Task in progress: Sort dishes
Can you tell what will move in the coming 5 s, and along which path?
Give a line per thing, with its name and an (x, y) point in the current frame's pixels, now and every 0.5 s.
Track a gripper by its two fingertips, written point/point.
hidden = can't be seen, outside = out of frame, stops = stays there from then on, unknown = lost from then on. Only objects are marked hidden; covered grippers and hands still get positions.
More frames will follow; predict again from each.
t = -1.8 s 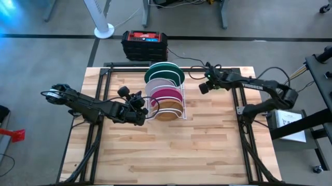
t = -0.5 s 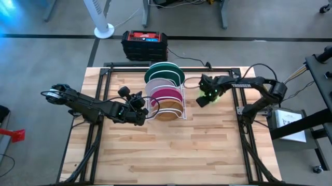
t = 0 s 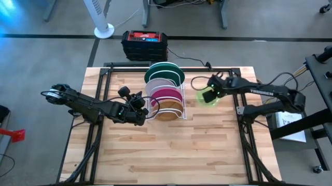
translucent green plate: (207, 96) (208, 96) (207, 97) (205, 98) (203, 99) (200, 97) (195, 95) (186, 94) (178, 97) (172, 104) (170, 106)
robot's right gripper: (209, 95)/(213, 94) (215, 93)/(221, 91) (215, 97)/(221, 95) (210, 99)/(215, 97) (210, 98)/(212, 98) (210, 95)/(210, 95) (210, 88)/(210, 88) (201, 85)/(201, 85) (191, 92)/(191, 92) (183, 97)/(183, 97) (179, 100)/(179, 100)

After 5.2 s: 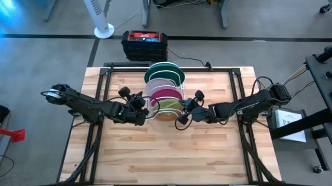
translucent green plate: (169, 107) (166, 121) (172, 147) (172, 147) (172, 147) (172, 148) (172, 147) (172, 144) (172, 140) (173, 136) (175, 108)
robot's left gripper: (142, 92)/(142, 92) (142, 92)/(142, 92) (142, 92)/(142, 92) (142, 92)/(142, 92) (143, 92)/(143, 92) (143, 92)/(143, 92) (143, 92)/(143, 92) (145, 91)/(145, 91) (144, 89)/(144, 89) (141, 85)/(141, 85) (140, 84)/(140, 84)
robot's right gripper: (179, 101)/(179, 101) (180, 102)/(182, 99) (181, 101)/(183, 98) (183, 122)/(186, 119) (185, 132)/(189, 128) (182, 137)/(187, 132) (180, 141)/(183, 137) (179, 142)/(182, 138) (179, 138)/(179, 138) (182, 128)/(182, 128) (189, 102)/(189, 102)

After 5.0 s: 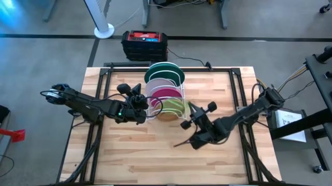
translucent green plate: (175, 108) (179, 96) (182, 96) (182, 98) (177, 106) (173, 108) (171, 110) (169, 111) (168, 112) (166, 114) (165, 125)
robot's right gripper: (189, 102)/(189, 102) (193, 93)/(193, 93) (196, 94)/(196, 94) (196, 96)/(196, 96) (190, 102)/(190, 102) (187, 105)/(187, 105) (183, 107)/(183, 107) (178, 107)/(178, 107) stops

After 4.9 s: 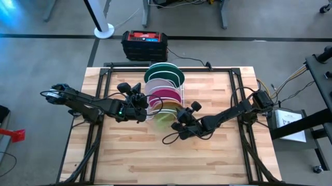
translucent green plate: (164, 120) (166, 147) stops
dark green plate: (164, 77) (164, 77) (164, 77) (164, 77) (164, 77) (164, 77) (164, 77) (162, 77) (159, 78) stops
robot's left gripper: (140, 83)/(140, 83) (140, 83)/(140, 83) (143, 87)/(143, 87) (147, 97)/(147, 97) (146, 101)/(146, 101) (147, 101)/(147, 101) (148, 101)/(148, 101) (148, 100)/(148, 100) stops
robot's right gripper: (177, 108)/(178, 106) (177, 110)/(178, 109) (179, 136)/(181, 134) (193, 120)/(198, 117) (187, 106)/(189, 102) (179, 109)/(181, 104) (178, 109)/(180, 105) (176, 105)/(176, 105) (176, 105)/(176, 105) (178, 107)/(178, 106) (178, 108)/(179, 106)

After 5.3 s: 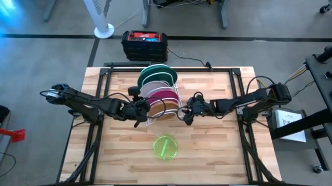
translucent green plate: (165, 147) (165, 147) (165, 147) (165, 147) (165, 147) (165, 148) (165, 148) (166, 149) (167, 146) (170, 137) (173, 127)
robot's right gripper: (182, 111)/(184, 107) (185, 127)/(187, 124) (181, 140)/(183, 137) (178, 143)/(180, 139) (175, 143)/(177, 139) (176, 141)/(176, 140) (175, 140)/(176, 138) (170, 145)/(172, 140) (173, 141)/(173, 140) (177, 129)/(177, 129) (183, 120)/(183, 120)

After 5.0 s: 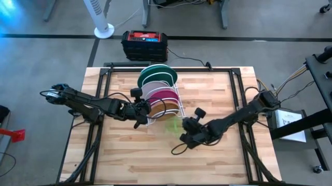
translucent green plate: (173, 127) (183, 107) (180, 103) (174, 105) (167, 107) (164, 109) (162, 110) (160, 111) (160, 111) (160, 112) (161, 114)
robot's right gripper: (183, 120)/(183, 120) (195, 101)/(195, 101) (193, 97)/(193, 97) (187, 101)/(187, 101) (178, 104)/(178, 104) (174, 104)/(174, 104) (170, 107)/(170, 107) (168, 106)/(168, 106) stops

